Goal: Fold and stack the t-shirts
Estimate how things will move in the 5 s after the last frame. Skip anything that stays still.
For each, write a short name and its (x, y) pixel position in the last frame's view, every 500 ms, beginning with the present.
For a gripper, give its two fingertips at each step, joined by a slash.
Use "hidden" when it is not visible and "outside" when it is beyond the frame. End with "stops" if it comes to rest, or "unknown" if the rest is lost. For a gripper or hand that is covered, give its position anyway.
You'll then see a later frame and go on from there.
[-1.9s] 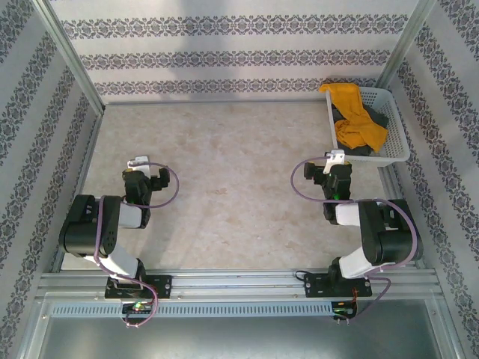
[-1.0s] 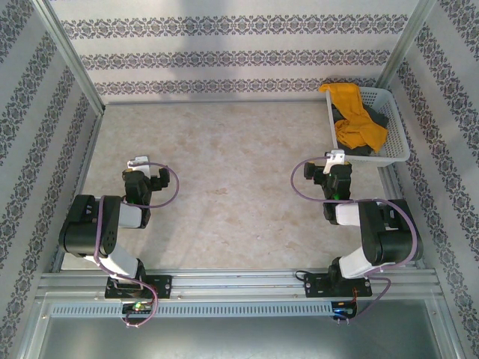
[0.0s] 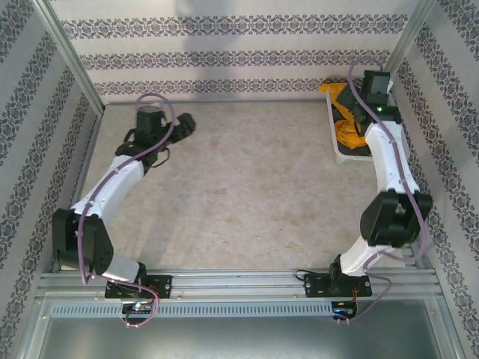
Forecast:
orange t-shirt: (356, 120) (354, 115) (353, 111) (332, 90) (267, 151) (219, 205) (219, 205) (222, 203) (222, 203) (226, 202) (248, 200)
robot's left gripper: (167, 132)/(189, 121) (205, 149)/(225, 143) (198, 147)/(216, 141) (187, 155)/(207, 148) (151, 159)/(174, 149) (139, 181)/(160, 168) (151, 199)/(167, 187) (153, 198)/(168, 186) (153, 196)/(168, 185) (154, 197)/(169, 185) (161, 186)/(174, 176)
robot's right gripper: (348, 95)/(368, 108) (350, 123)/(366, 133) (358, 121)/(358, 121) (366, 30)/(367, 30) (225, 75)/(234, 75) (249, 164)/(264, 165) (254, 214)/(270, 212) (263, 216)/(272, 216) (286, 234)/(298, 234) (290, 238)/(291, 238) (331, 218)/(331, 218)

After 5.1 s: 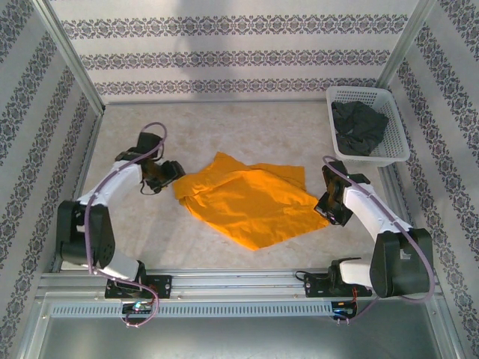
orange t-shirt: (252, 200) (251, 196) (249, 192) (237, 184) (222, 176) (225, 173) (232, 171) (236, 167) (231, 158) (225, 150) (221, 150)
robot's left gripper: (168, 185)/(181, 176) (182, 188)/(193, 188) (184, 162)/(184, 162) (163, 139)/(164, 139) (123, 125)/(123, 125) (144, 136)/(155, 128) (168, 193)/(182, 184) (195, 193)/(204, 186) (201, 157)/(201, 156) (138, 125)/(139, 125) (121, 78)/(121, 78)
robot's right gripper: (329, 219)/(330, 219) (327, 215)/(327, 215) (327, 199)/(327, 199) (338, 160)/(338, 160) (355, 145)/(356, 145) (332, 143)/(333, 143) (322, 170)/(322, 170) (323, 168)/(323, 169) (324, 161)/(325, 161) (363, 123)/(364, 124) (366, 86)/(366, 87)

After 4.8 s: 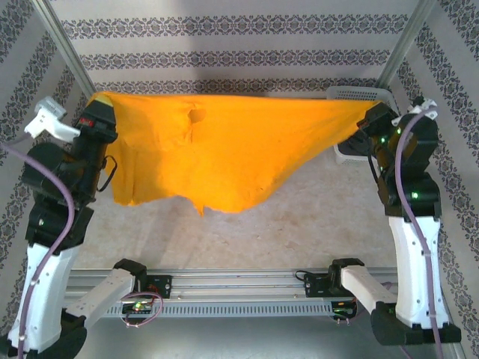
orange t-shirt: (222, 144) (221, 157) (221, 171) (221, 171) (224, 172) (228, 173) (226, 165) (222, 150) (218, 136) (223, 153) (219, 129)
robot's left gripper: (106, 97)/(106, 97) (140, 90)/(142, 87) (148, 150)/(159, 138) (158, 198)/(169, 188) (155, 193)/(166, 183) (150, 209)/(161, 200) (160, 225)/(169, 216) (163, 200)/(163, 200) (120, 135)/(120, 135) (97, 112)/(97, 111) (120, 86)/(120, 86)
robot's right gripper: (378, 106)/(378, 107) (318, 83)/(322, 87) (302, 144)/(311, 151) (297, 204)/(309, 210) (305, 202)/(306, 202) (322, 190)/(322, 191) (317, 192)/(317, 192) (314, 179)/(315, 180) (334, 110)/(335, 110) (343, 102)/(344, 102) (319, 68)/(319, 68)

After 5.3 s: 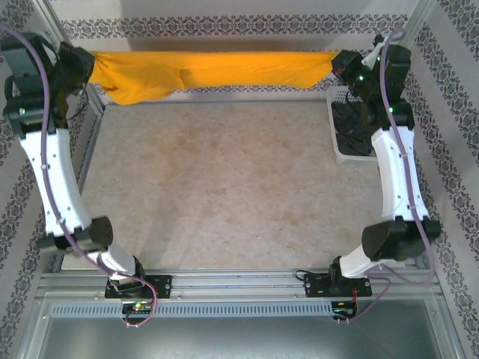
orange t-shirt: (206, 72) (208, 101) (211, 129) (213, 153) (212, 154) (210, 162) (210, 162) (210, 163) (220, 172) (225, 172) (226, 163)
robot's left gripper: (89, 57)/(89, 57) (132, 198)/(139, 183) (164, 232)/(172, 222) (187, 237)/(193, 230) (180, 234)/(180, 234) (162, 244)/(162, 243) (161, 244)/(161, 244) (161, 242)/(161, 241) (157, 245)/(157, 245) (161, 206)/(161, 206) (162, 163)/(162, 162)
robot's right gripper: (337, 56)/(337, 56) (316, 162)/(327, 175) (312, 184)/(323, 193) (307, 182)/(319, 190) (314, 178)/(325, 186) (308, 175)/(315, 180) (303, 180)/(311, 185) (307, 188)/(307, 188) (319, 213)/(320, 214) (316, 207)/(317, 208) (313, 175)/(314, 175)

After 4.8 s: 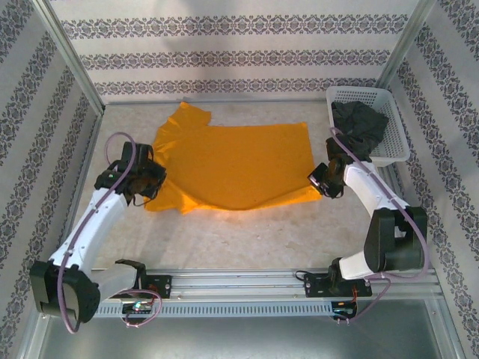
orange t-shirt: (227, 164) (226, 161) (225, 159) (225, 157) (225, 157) (223, 157) (219, 157) (218, 165) (222, 188) (223, 194) (223, 194)
robot's left gripper: (163, 178)/(163, 178) (162, 156)/(162, 156) (164, 146)/(164, 146) (151, 165)/(161, 154) (149, 203)/(155, 192) (146, 184)/(147, 184) (140, 182)/(140, 182) (138, 189)/(138, 189) (135, 228)/(136, 226) (120, 222)/(128, 207) (171, 228)/(178, 215)
robot's right gripper: (315, 188)/(315, 188) (312, 170)/(312, 170) (311, 166)/(311, 166) (309, 167)/(320, 177) (310, 190)/(319, 200) (312, 191)/(318, 198) (304, 185)/(311, 190) (306, 195)/(306, 195) (317, 224)/(318, 224) (306, 199)/(319, 203) (255, 187)/(265, 192)

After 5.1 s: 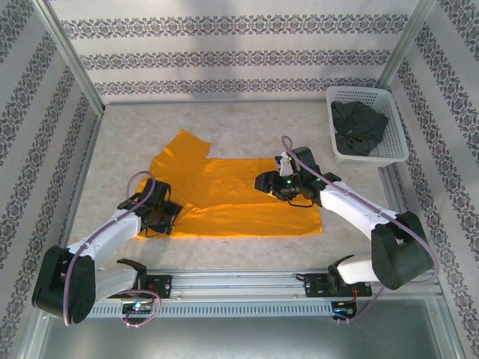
robot's left gripper: (174, 225)/(180, 212) (179, 220)/(183, 211) (188, 197)/(188, 197) (196, 191)/(200, 187) (182, 151)/(186, 147) (175, 135)/(181, 132) (175, 133)/(182, 129) (178, 135)/(178, 135) (182, 143)/(182, 143) (180, 142)/(180, 142) (170, 153)/(170, 152)
robot's right gripper: (254, 186)/(264, 191) (254, 188)/(264, 193) (255, 189)/(264, 194) (259, 187)/(267, 192) (270, 164)/(278, 169) (274, 154)/(283, 159) (280, 156)/(290, 160) (294, 157)/(305, 161) (302, 153)/(312, 157) (306, 158)/(308, 158) (309, 153)/(309, 153)

